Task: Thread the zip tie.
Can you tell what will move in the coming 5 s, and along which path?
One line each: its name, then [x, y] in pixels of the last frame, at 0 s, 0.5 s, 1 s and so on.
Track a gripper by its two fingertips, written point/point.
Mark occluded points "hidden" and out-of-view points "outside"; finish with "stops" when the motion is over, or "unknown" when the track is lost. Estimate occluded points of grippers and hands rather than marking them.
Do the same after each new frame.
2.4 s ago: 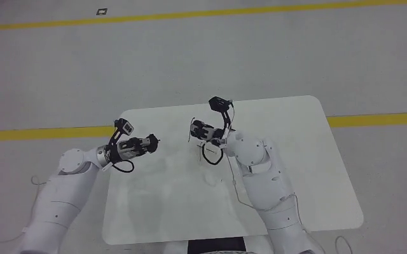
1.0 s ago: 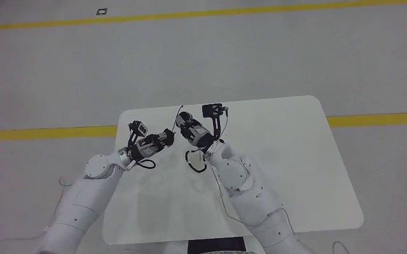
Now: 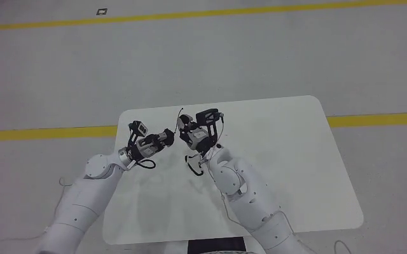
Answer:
robot's right gripper: [177, 119]/[177, 119] [177, 119]/[177, 119] [178, 118]/[178, 118] [177, 118]/[177, 118] [177, 119]/[177, 119] [177, 120]/[177, 120] [174, 122]/[174, 122] [176, 123]/[176, 123] [176, 124]/[176, 124] stops

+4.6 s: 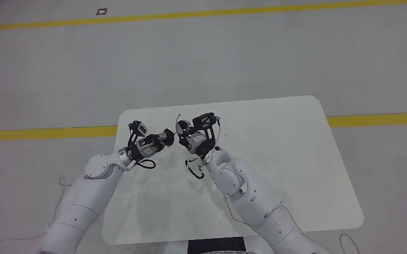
long black zip tie: [176, 126] [176, 126] [175, 126] [175, 125] [171, 122] [164, 118] [158, 115] [155, 115] [154, 114] stops
black zip tie: [174, 133] [174, 133] [173, 133] [173, 132] [171, 131] [165, 128] [162, 127] [159, 126] [158, 124] stops
robot's left gripper: [173, 133]/[173, 133] [173, 133]/[173, 133] [173, 133]/[173, 133] [173, 133]/[173, 133] [165, 128]/[165, 127] [162, 130]/[162, 130] [162, 128]/[162, 128] [159, 126]/[159, 126] [158, 125]/[158, 125] [159, 124]/[158, 123] [158, 121]/[158, 121]
robot's right gripper: [176, 125]/[176, 125] [175, 126]/[176, 126] [171, 128]/[182, 123] [169, 135]/[195, 121] [176, 137]/[205, 117] [175, 142]/[204, 116] [176, 143]/[202, 111] [178, 142]/[203, 110] [172, 140]/[196, 108] [171, 137]/[195, 106] [171, 132]/[192, 106]

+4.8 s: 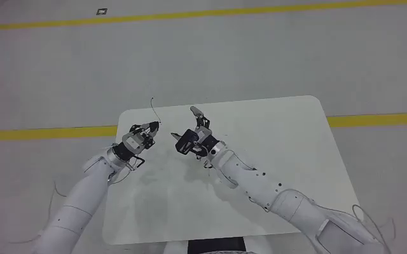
long black zip tie: [155, 112] [154, 111] [154, 111] [154, 110] [154, 110] [151, 112] [152, 115] [157, 118] [162, 121] [166, 123] [170, 124]
robot's right gripper: [171, 136]/[195, 105] [170, 129]/[184, 112] [165, 130]/[174, 117] [161, 127]/[166, 120] [159, 125]/[163, 119] [160, 122]/[162, 119] [162, 120]/[162, 120] [167, 122]/[168, 122] [173, 124]/[173, 124] [177, 126]/[177, 126] [180, 128]/[180, 127]

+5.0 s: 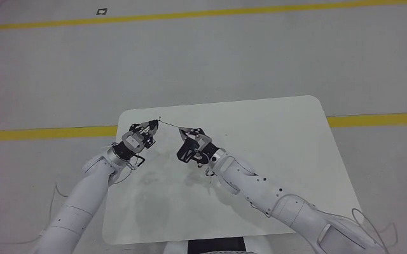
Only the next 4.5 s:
long black zip tie: [170, 124] [171, 125] [172, 125] [172, 125] [172, 124] [170, 131] [173, 130] [178, 125] stops
robot's right gripper: [180, 128]/[180, 127] [181, 129]/[181, 128] [182, 129]/[183, 129] [185, 129]/[186, 129] [182, 142]/[204, 114] [197, 135]/[223, 107] [201, 134]/[226, 106] [215, 120]/[247, 98] stops

